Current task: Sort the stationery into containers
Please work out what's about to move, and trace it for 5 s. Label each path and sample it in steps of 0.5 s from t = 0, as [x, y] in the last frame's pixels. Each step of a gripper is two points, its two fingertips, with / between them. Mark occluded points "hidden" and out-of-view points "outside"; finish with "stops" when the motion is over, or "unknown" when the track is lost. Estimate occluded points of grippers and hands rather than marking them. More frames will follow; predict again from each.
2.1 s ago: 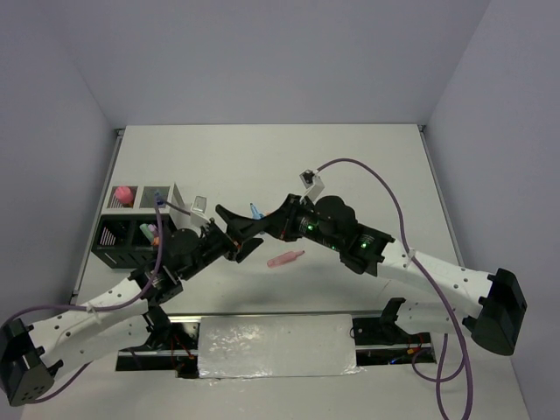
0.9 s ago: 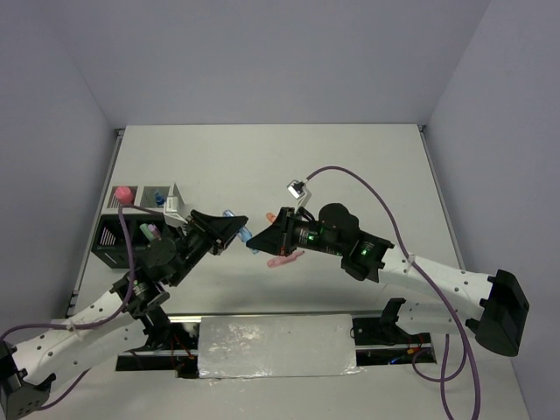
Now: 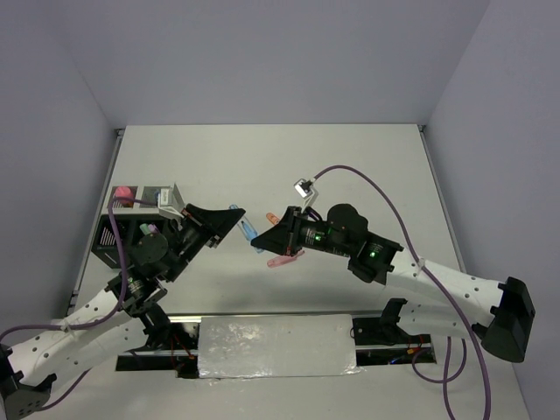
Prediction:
blue correction tape pen: [246, 228] [244, 225] [231, 212] [224, 210] [230, 214] hidden hidden hidden hidden hidden hidden
robot's left gripper: [243, 212]/[244, 210] [242, 209]/[243, 207] [234, 201]/[235, 200] [220, 204]/[222, 202] [213, 206]/[218, 205] [131, 192]/[137, 188] [91, 221]/[95, 217] [90, 227]/[94, 222] [83, 238]/[101, 213] [143, 205]/[173, 191] [174, 216]/[202, 219]
robot's right gripper: [252, 242]/[254, 241] [249, 237]/[250, 237] [232, 216]/[234, 216] [225, 220]/[227, 219] [236, 213]/[240, 209] [274, 205]/[282, 202] [290, 222]/[297, 214] [294, 227]/[300, 218] [294, 231]/[302, 223] [299, 231]/[326, 235] [276, 240]/[301, 251]

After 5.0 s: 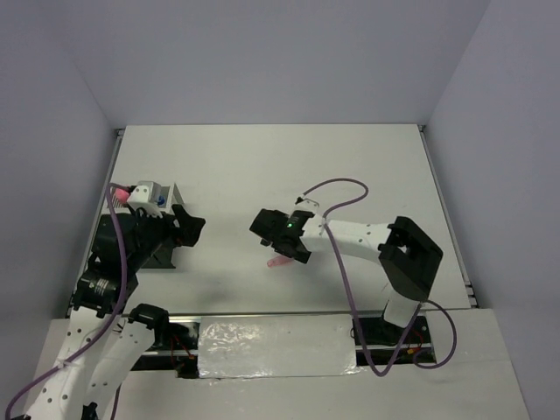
pink correction tape pen: [284, 259] [284, 259] [283, 269] [262, 285] [238, 272] [231, 262] [228, 258] [225, 253] [221, 230] [227, 232] [228, 234]
robot's left gripper: [175, 216]/[203, 219] [188, 221]/[215, 228] [182, 222]/[211, 228] [209, 230]/[229, 232] [213, 244]/[226, 241] [225, 245]/[229, 244] [221, 241]/[223, 241] [222, 240]/[224, 240] [218, 219]/[220, 219] [224, 222]/[225, 222] [227, 226]/[228, 226]
robot's right gripper: [275, 241]/[300, 252] [281, 254]/[296, 263] [289, 266]/[295, 269] [258, 285]/[264, 281] [233, 271]/[239, 265] [227, 261]/[233, 255] [222, 258]/[229, 252] [225, 260]/[230, 254] [235, 270]/[253, 252] [237, 243]/[248, 238] [224, 246]/[229, 243]

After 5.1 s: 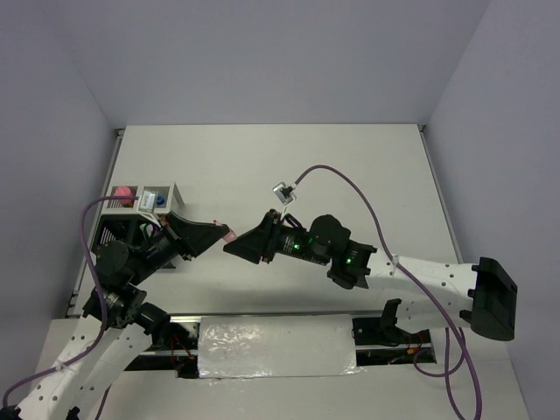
pink correction tape pen: [228, 234] [219, 232] [209, 230] [203, 233] [204, 234] [203, 233] [194, 226] [186, 219] [187, 222] [199, 228] [205, 231]
robot's left gripper: [227, 226]/[228, 227] [214, 225]/[222, 220] [218, 238]/[217, 222] [213, 228]/[208, 214] [197, 221]/[195, 212] [192, 215]/[192, 211] [199, 213]/[199, 211] [200, 212]/[200, 210] [186, 199]/[186, 197] [200, 212]/[203, 212] [204, 218]/[208, 219]
robot's right gripper: [224, 245]/[228, 242] [224, 232]/[227, 231] [207, 236]/[209, 235] [201, 246]/[203, 244] [207, 248]/[210, 247] [211, 249]/[213, 248] [215, 252]/[218, 250] [204, 241]/[206, 239] [181, 234]/[184, 233] [202, 241]/[204, 239] [210, 243]/[211, 240]

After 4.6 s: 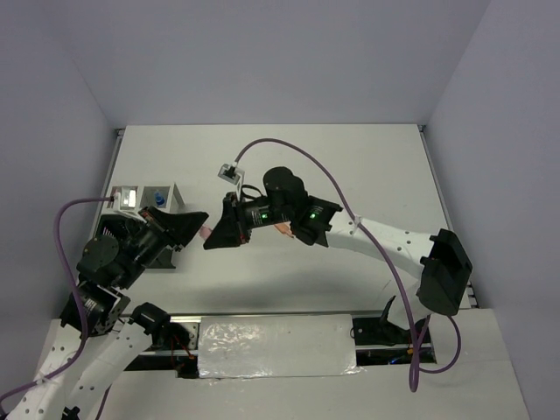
orange correction tape pen: [279, 225] [279, 225] [279, 225] [279, 225] [279, 225] [279, 225] [279, 225] [281, 230] [262, 242] [247, 239] [244, 236]
robot's left gripper: [202, 214]/[205, 214] [204, 218]/[207, 219] [178, 215]/[183, 215] [105, 215]/[110, 211] [87, 225]/[92, 220] [83, 234]/[109, 210] [142, 216]/[171, 206] [150, 216]/[178, 208] [203, 218]/[221, 214] [230, 226]/[239, 222] [236, 226]/[237, 226]
robot's right gripper: [205, 242]/[207, 240] [211, 243]/[211, 240] [231, 203]/[240, 198] [255, 216]/[265, 210] [261, 220]/[270, 213] [257, 219]/[270, 212] [264, 223]/[280, 214] [275, 227]/[281, 224] [256, 246]/[261, 240] [238, 244]/[242, 237] [238, 237]/[243, 231]

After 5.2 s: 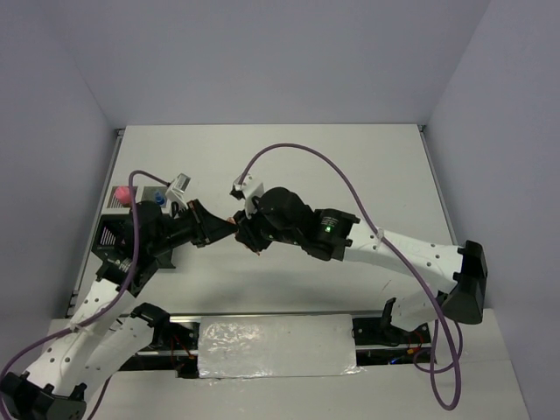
orange correction tape pen: [243, 236] [240, 228] [241, 232] [240, 231] [238, 224] [237, 221] [238, 223] [239, 226] [239, 226] [237, 224] [229, 219]
robot's left gripper: [235, 226]/[236, 225] [232, 220]/[232, 221] [234, 225]/[235, 227] [233, 224]/[233, 226] [234, 222]/[235, 223] [226, 209]/[226, 210] [231, 217]/[232, 218] [232, 218]/[232, 219] [232, 216]/[232, 217] [227, 211]/[228, 213] [212, 196]/[213, 198]
robot's right gripper: [237, 237]/[243, 231] [257, 244]/[268, 230] [249, 250]/[251, 241] [248, 247]/[248, 245] [252, 248]/[253, 242] [262, 236]/[278, 219] [254, 241]/[263, 223] [250, 242]/[252, 235] [252, 241]/[252, 239] [240, 233]/[241, 230] [220, 222]/[221, 219]

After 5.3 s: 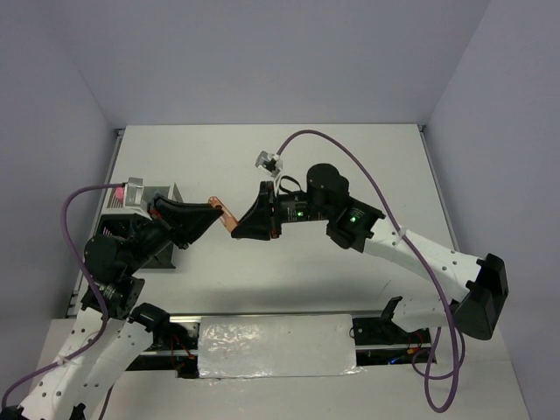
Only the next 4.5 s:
orange correction tape pen: [225, 216] [222, 221] [214, 216] [211, 219] [214, 226] [221, 235] [225, 241] [222, 234] [218, 225] [200, 218]
robot's left gripper: [222, 207]/[222, 209] [221, 214]/[221, 216] [214, 210]/[215, 211] [204, 207]/[205, 209] [211, 218]/[216, 225] [222, 231]/[224, 243] [221, 233]/[223, 245] [225, 233]/[226, 239] [220, 225]/[222, 229] [191, 205]/[196, 205]
robot's right gripper: [230, 232]/[231, 230] [225, 234]/[226, 231] [217, 228]/[217, 225] [208, 228]/[208, 225] [221, 240]/[221, 237] [230, 249]/[230, 245] [233, 252]/[233, 248] [236, 258]/[236, 254] [238, 253]/[243, 225] [266, 216]/[281, 203]

